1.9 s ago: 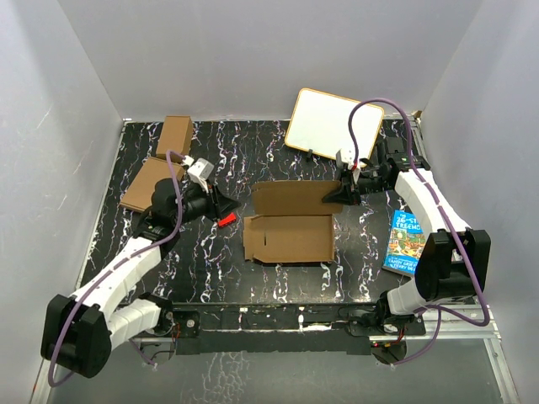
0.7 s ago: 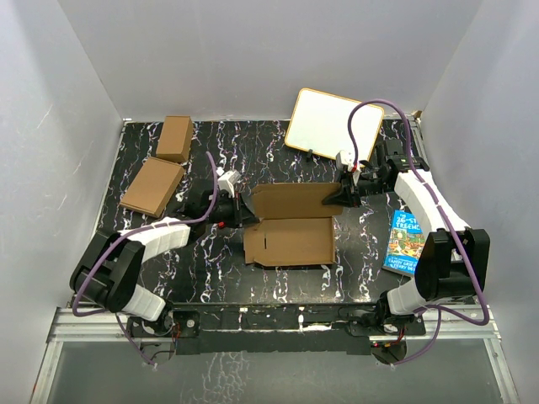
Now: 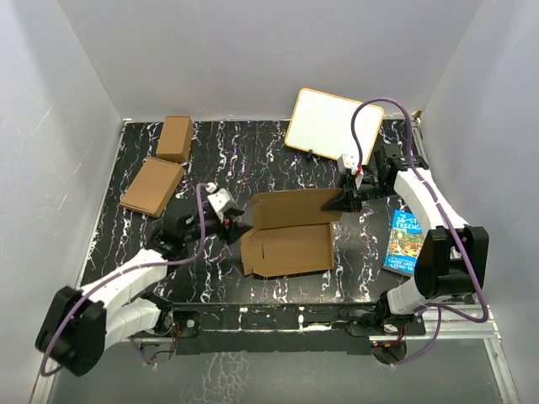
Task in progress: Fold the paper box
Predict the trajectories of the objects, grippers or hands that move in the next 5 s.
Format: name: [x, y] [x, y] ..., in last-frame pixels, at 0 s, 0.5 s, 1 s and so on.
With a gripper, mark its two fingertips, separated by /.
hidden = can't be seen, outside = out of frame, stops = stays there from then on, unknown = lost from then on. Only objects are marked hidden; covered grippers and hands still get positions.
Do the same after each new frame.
robot's left gripper: [245, 213]/[253, 225] [243, 212]/[246, 221] [252, 215]/[254, 226] [258, 217]/[260, 229] [261, 219]/[262, 226] [262, 223]/[262, 224] [247, 204]/[255, 221] [229, 224]/[243, 226] [237, 254]/[249, 251] [253, 269]/[254, 269] [257, 265]/[258, 265]

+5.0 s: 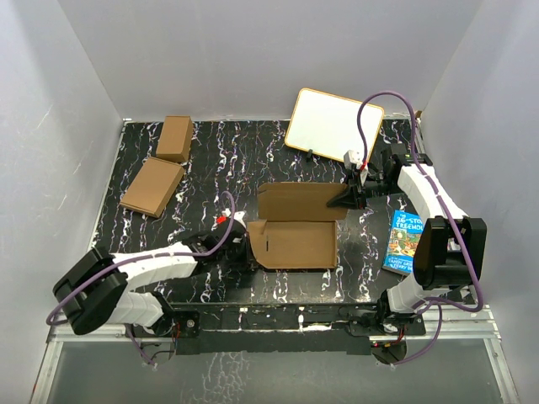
robot's left gripper: [257, 264]/[258, 264] [269, 261]/[270, 261] [276, 267]/[277, 267] [278, 268]/[279, 268] [266, 252]/[270, 253] [236, 252]/[250, 251] [252, 251]/[253, 251] [261, 243]/[262, 243] [266, 245]/[267, 245] [265, 242]/[273, 243] [266, 242]/[271, 240]

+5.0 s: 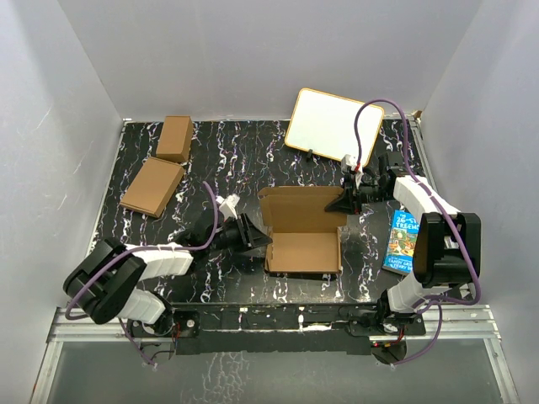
robot's left gripper: [267, 241]/[272, 240] [270, 244]/[271, 243] [267, 249]/[270, 248] [267, 252]/[273, 248] [268, 251]/[274, 247] [270, 252]/[278, 248] [267, 250]/[275, 249] [265, 250]/[272, 250] [266, 247]/[267, 247] [258, 244]/[264, 244] [253, 244]/[265, 244]

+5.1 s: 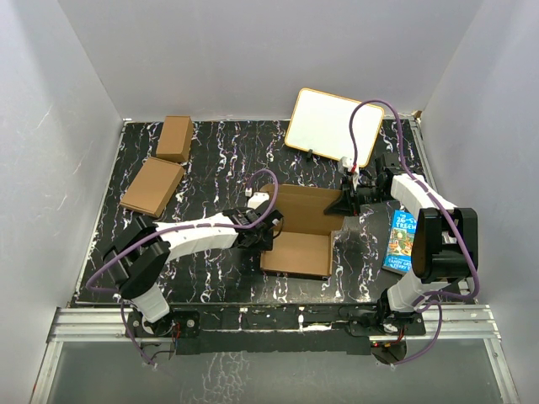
brown cardboard box with lid: [301, 231] [296, 224] [300, 201] [300, 206] stops
small red block: hidden [227, 220] [227, 220] [227, 220] [227, 220] [227, 220] [227, 220] [229, 217] [240, 201] [276, 211] hidden
robot's left gripper: [252, 243]/[266, 244] [254, 234]/[279, 236] [226, 204]/[251, 204] [214, 201]/[239, 210] [218, 212]/[235, 225] [219, 217]/[229, 225] [221, 221]/[228, 226] [222, 220]/[228, 225] [233, 208]/[239, 212] [274, 217]/[279, 220] [283, 226]/[291, 229]
robot's right gripper: [323, 211]/[323, 210] [322, 206]/[322, 205] [324, 183]/[329, 171] [343, 171]/[356, 151] [329, 212]/[335, 196] stops

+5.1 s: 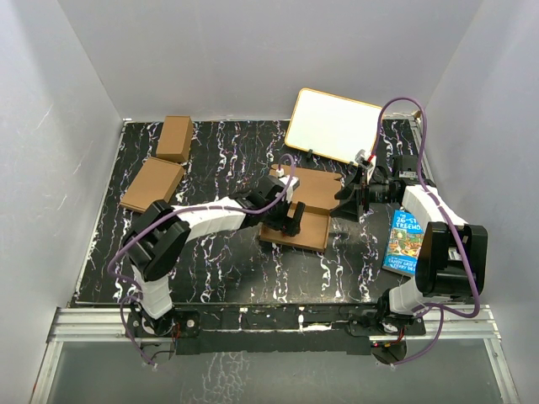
brown cardboard box with lid: [300, 207] [300, 207] [300, 207] [300, 207] [300, 207] [300, 207] [300, 207] [300, 207] [300, 207] [300, 208] [296, 218]
small red block: hidden [291, 228] [291, 228] [291, 228] [291, 228] [291, 228] [291, 228] [291, 228] [291, 228] [290, 229] [287, 239]
robot's left gripper: [277, 221]/[299, 231] [278, 216]/[303, 228] [260, 202]/[286, 215] [237, 208]/[264, 215] [231, 205]/[256, 207] [239, 197]/[263, 198] [246, 190]/[268, 191] [259, 175]/[275, 176] [265, 174]/[273, 173] [272, 176]/[274, 176] [268, 188]/[269, 187]

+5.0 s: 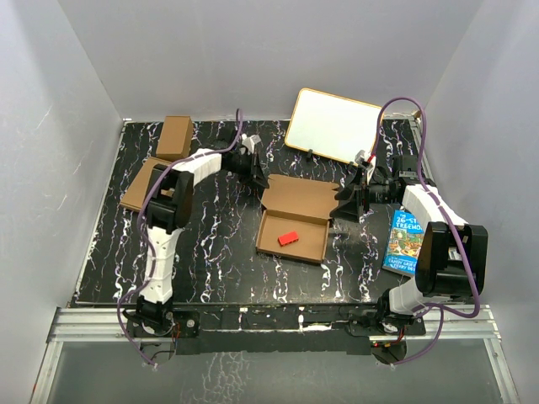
brown cardboard box with lid: [296, 218] [292, 221] [294, 230] [298, 233] [297, 229] [297, 226] [299, 226] [299, 227] [299, 227] [298, 223] [291, 192]
small red block: [288, 238] [283, 250] [288, 261] [291, 265] [290, 260] [292, 257] [295, 256] [295, 258] [295, 258] [294, 253] [291, 222]
robot's left gripper: [269, 187]/[269, 187] [257, 188]/[258, 188] [260, 201]/[260, 202] [262, 204]/[263, 205] [261, 199]/[262, 199] [262, 199]/[263, 199] [256, 202]/[267, 205] [253, 196]/[264, 197] [261, 197]/[265, 197] [263, 196]/[264, 196] [258, 169]/[259, 169]
robot's right gripper: [329, 213]/[334, 197] [329, 212]/[334, 197] [332, 203]/[338, 191] [333, 201]/[343, 191] [335, 203]/[341, 197] [334, 202]/[335, 201] [335, 201]/[336, 200] [335, 203]/[336, 202] [335, 203]/[336, 203] [334, 199]/[334, 199] [323, 167]/[324, 167]

